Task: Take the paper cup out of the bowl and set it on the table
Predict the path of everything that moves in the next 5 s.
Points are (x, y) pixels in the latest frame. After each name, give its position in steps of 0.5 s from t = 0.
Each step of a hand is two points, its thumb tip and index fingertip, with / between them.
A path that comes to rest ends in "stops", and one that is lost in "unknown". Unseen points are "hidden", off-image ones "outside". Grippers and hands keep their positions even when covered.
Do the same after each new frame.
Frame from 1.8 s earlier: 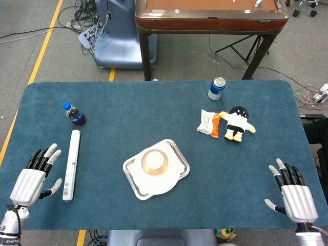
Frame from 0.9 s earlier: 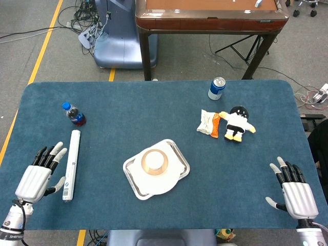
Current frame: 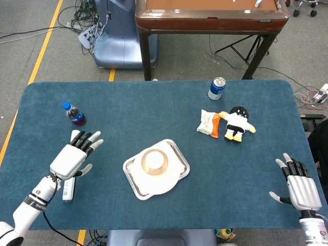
left robot hand: (91, 165)/(102, 140) (103, 167)/(115, 145) (115, 171)/(128, 150) (125, 171)/(138, 153) (131, 171)/(143, 154) (135, 175)/(148, 158) (142, 179)/(155, 163) (145, 178)/(158, 162) (145, 176)/(155, 162) (145, 174)/(152, 163) (147, 174)/(152, 165)

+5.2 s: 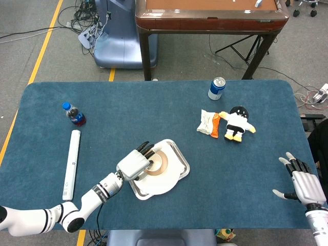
white paper cup: (154, 162) (152, 163) (151, 163) (150, 162) (150, 160) (148, 154) (143, 144) (136, 137) (129, 137) (128, 140) (129, 141)
left robot hand: (147, 173)/(151, 165) (147, 173)/(150, 165) (147, 173)/(149, 165) (145, 171)/(148, 163) (144, 169)/(148, 161) (142, 163)/(147, 154) (138, 152)/(142, 142) (131, 145)/(136, 134) (125, 144)/(129, 134) (126, 149)/(130, 139) (128, 151)/(135, 139)
right robot hand: (273, 190)/(280, 158) (273, 190)/(279, 158) (272, 190)/(278, 158) (272, 190)/(278, 158) (272, 190)/(278, 158) (273, 189)/(279, 157) (274, 189)/(280, 157) (272, 188)/(278, 157) (271, 189)/(277, 158) (269, 190)/(275, 159) (269, 190)/(273, 160)

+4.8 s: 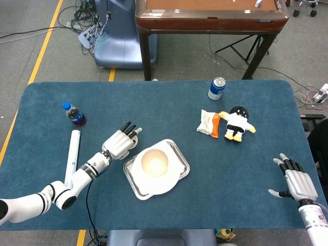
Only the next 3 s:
left robot hand: (128, 152)/(134, 141) (128, 149)/(137, 135) (116, 147)/(125, 130) (84, 156)/(90, 135) (63, 165)/(65, 141) (55, 169)/(54, 143) (55, 169)/(52, 140)
right robot hand: (269, 190)/(274, 159) (268, 191)/(273, 160) (266, 192)/(270, 160) (264, 193)/(267, 161) (263, 194)/(266, 162) stops

